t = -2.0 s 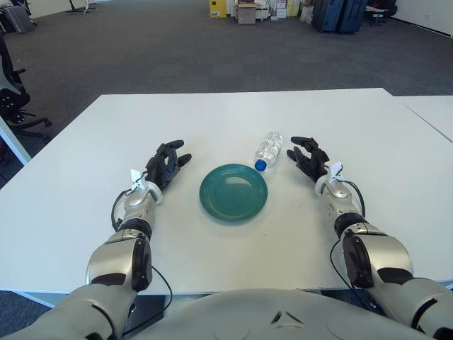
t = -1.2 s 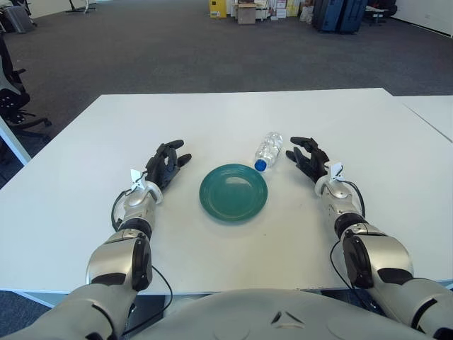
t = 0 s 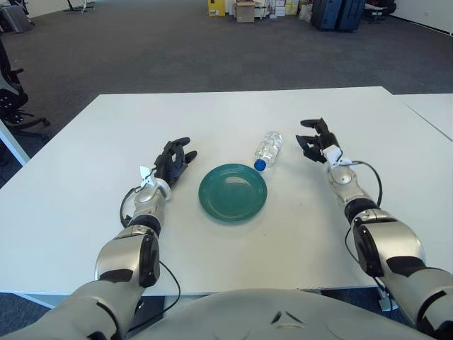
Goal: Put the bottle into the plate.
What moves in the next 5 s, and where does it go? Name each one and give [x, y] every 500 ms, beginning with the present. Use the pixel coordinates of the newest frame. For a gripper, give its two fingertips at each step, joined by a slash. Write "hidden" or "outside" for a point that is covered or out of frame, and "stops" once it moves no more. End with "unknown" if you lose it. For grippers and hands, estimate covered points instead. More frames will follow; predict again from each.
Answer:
left gripper: [196, 152]/[189, 140] [199, 151]/[192, 139] [199, 151]/[191, 137] [199, 150]/[191, 137] [200, 149]/[191, 136] [197, 150]/[188, 137] [194, 150]/[182, 138] [192, 151]/[178, 140] stops
right gripper: [297, 137]/[301, 123] [283, 119]/[284, 93] [265, 136]/[259, 100] [263, 149]/[253, 112] [267, 161]/[248, 124] [276, 174]/[251, 139] [276, 173]/[248, 141] [276, 173]/[247, 142] [274, 175]/[247, 142] [265, 177]/[249, 141] [264, 177]/[251, 143]

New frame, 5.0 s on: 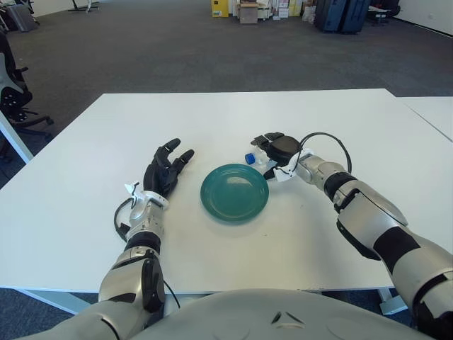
clear plastic bottle with blue cap: [270, 154] [270, 157] [275, 159] [280, 157] [285, 159] [275, 137] [266, 124] [257, 145] [248, 166] [240, 180] [232, 188]
right gripper: [264, 177]/[251, 143] [265, 178]/[252, 147] [267, 180]/[258, 156] [275, 176]/[263, 155] [280, 176]/[270, 156] [270, 157]/[255, 135] [261, 145]/[241, 123] [257, 165]/[234, 146] [252, 185]/[227, 169] [247, 198]/[219, 183] [240, 206]/[211, 193]

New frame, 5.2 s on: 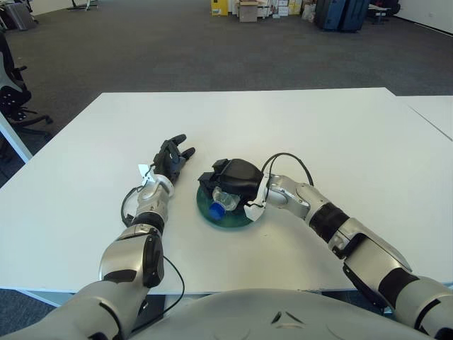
clear plastic bottle with blue cap: [229, 192] [218, 198] [214, 198] stops
right gripper: [238, 210]/[208, 196] [226, 225]/[195, 197] [229, 215]/[192, 173] [248, 185]/[217, 143] [281, 152]/[267, 125] [306, 128]/[306, 113] [299, 136]/[303, 121] [292, 144]/[299, 129] [286, 150]/[296, 136] stops

